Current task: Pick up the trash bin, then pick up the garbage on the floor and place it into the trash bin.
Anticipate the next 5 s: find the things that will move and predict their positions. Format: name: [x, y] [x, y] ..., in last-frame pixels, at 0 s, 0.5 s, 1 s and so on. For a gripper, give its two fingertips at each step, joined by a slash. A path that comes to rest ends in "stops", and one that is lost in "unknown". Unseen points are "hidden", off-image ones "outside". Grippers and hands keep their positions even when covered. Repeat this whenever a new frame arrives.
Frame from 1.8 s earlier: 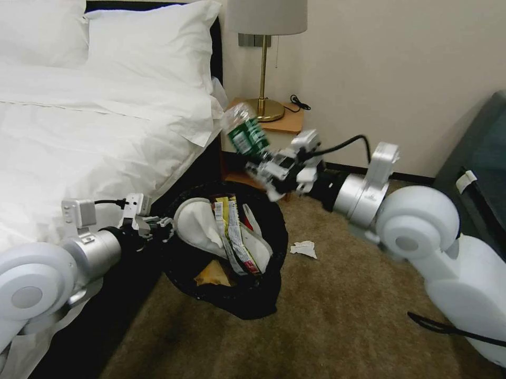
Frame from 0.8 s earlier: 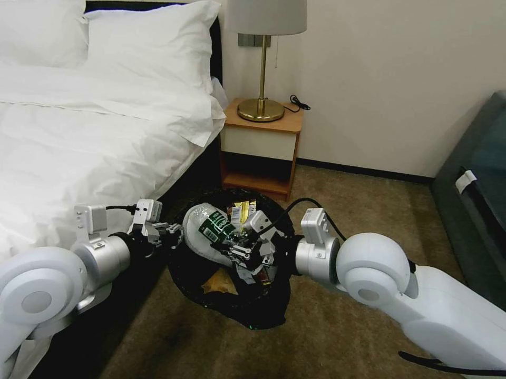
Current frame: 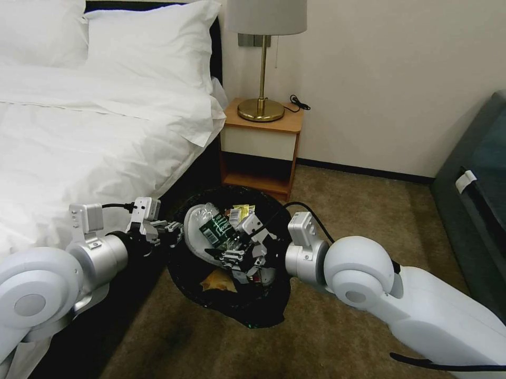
trash bin with black liner: [230, 256] [230, 252] [229, 250] [221, 238] [208, 226] [208, 226] [209, 226] [211, 228] [212, 229] stops
plastic bottle with green label: [224, 238] [225, 261] [221, 257] [213, 244] [202, 234] [201, 234] [202, 235] [204, 237] stops
crumpled white tissue: hidden hidden [304, 249] [304, 249] [304, 249] [304, 249] [304, 251] [307, 260] [309, 271] [310, 282] [300, 291]
robot's left gripper: [193, 221]/[193, 222] [190, 219]/[191, 219] [188, 219]/[188, 219] [180, 210]/[181, 210] [167, 200]/[167, 200] [165, 197]/[165, 197] [168, 198]/[168, 198] [169, 200]/[170, 200] stops
robot's right gripper: [221, 237]/[209, 250] [232, 211]/[202, 239] [237, 185]/[205, 212] [280, 134]/[244, 145] [348, 142]/[312, 143] [379, 174]/[342, 177] [393, 191]/[354, 193] [392, 197]/[353, 199] [388, 200]/[350, 202] [382, 203]/[344, 205] [375, 205]/[339, 208]

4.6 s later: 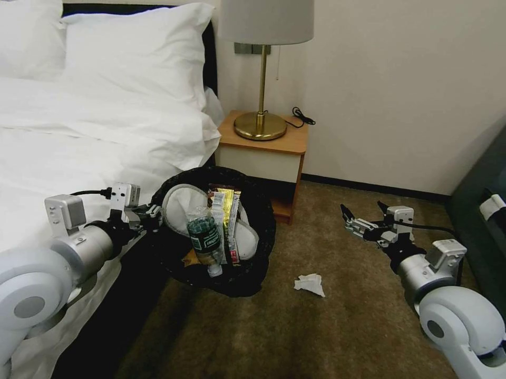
trash bin with black liner: [213, 231] [214, 231] [213, 231] [200, 217] [198, 212] [198, 209] [199, 212] stops
plastic bottle with green label: [205, 240] [206, 241] [206, 241] [193, 227] stops
crumpled white tissue: [310, 284] [297, 292] [294, 306] stops
robot's left gripper: [171, 201]/[171, 201] [171, 202]/[172, 202] [171, 203]/[172, 203] [158, 192]/[159, 192] [156, 186]/[157, 186] [157, 184]/[157, 184] [157, 184]/[158, 184] stops
robot's right gripper: [380, 204]/[343, 206] [374, 207]/[338, 210] [366, 213]/[330, 218] [333, 235]/[307, 242] [327, 266]/[305, 275] [312, 285]/[291, 295] [301, 294]/[281, 305] [289, 297]/[269, 308] [288, 298]/[268, 308] [288, 298]/[272, 306] [296, 301]/[291, 303]

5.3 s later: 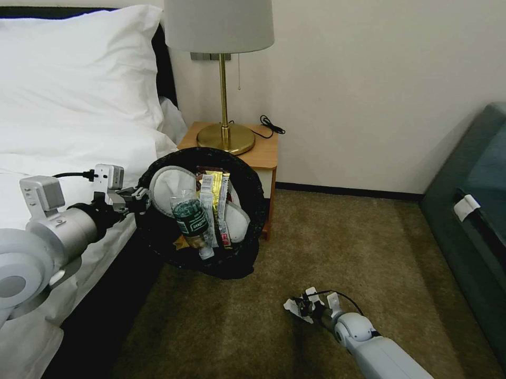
trash bin with black liner: [201, 212] [199, 212] [198, 212] [208, 225] [221, 241] [228, 255] [233, 266] [232, 263] [232, 263] [225, 254] [219, 250]
plastic bottle with green label: [192, 223] [191, 223] [189, 223] [196, 235] [204, 250] [203, 263] [202, 273] [202, 271] [201, 270] [197, 265] [193, 263]
crumpled white tissue: [298, 310] [302, 283] [306, 255] [301, 198] [293, 133] [258, 189] [231, 235] [241, 242] [246, 243] [239, 239] [233, 240]
robot's left gripper: [160, 184]/[160, 184] [159, 184]/[160, 184] [158, 184]/[158, 185] [159, 195]/[160, 195] [179, 212]/[179, 212] [198, 232]/[198, 232] [193, 234]/[193, 234] [191, 233]/[191, 233] [191, 233]/[192, 233] [186, 227]/[187, 227] [176, 219]/[177, 219]
robot's right gripper: [296, 302]/[295, 302] [298, 288]/[297, 288] [306, 246]/[306, 246] [312, 183]/[312, 183] [292, 103]/[292, 103] [233, 146]/[233, 146] [221, 210]/[220, 210] [228, 198]/[217, 209] [241, 184]/[215, 211] [292, 135]/[260, 144] [350, 156]/[314, 160]

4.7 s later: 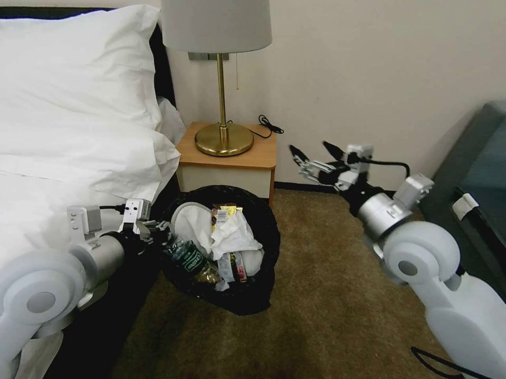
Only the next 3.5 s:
trash bin with black liner: [221, 249] [218, 251] [218, 253] [220, 261] [222, 269] [224, 275] stops
plastic bottle with green label: [195, 261] [191, 265] [191, 266] [194, 274] [197, 282] [200, 289] stops
crumpled white tissue: [234, 236] [232, 242] [231, 253] [234, 261] [237, 269] [240, 276] stops
robot's left gripper: [180, 221]/[181, 221] [177, 221]/[178, 221] [176, 222]/[177, 222] [184, 231]/[184, 231] [181, 240]/[182, 240] [182, 242]/[183, 242] [184, 240]/[184, 240] [185, 238]/[186, 238]
robot's right gripper: [321, 142]/[288, 146] [358, 176]/[321, 182] [378, 223]/[336, 233] [381, 237]/[337, 246] [380, 243]/[333, 252] [381, 242]/[334, 251] [378, 244]/[331, 253] [377, 244]/[331, 252]

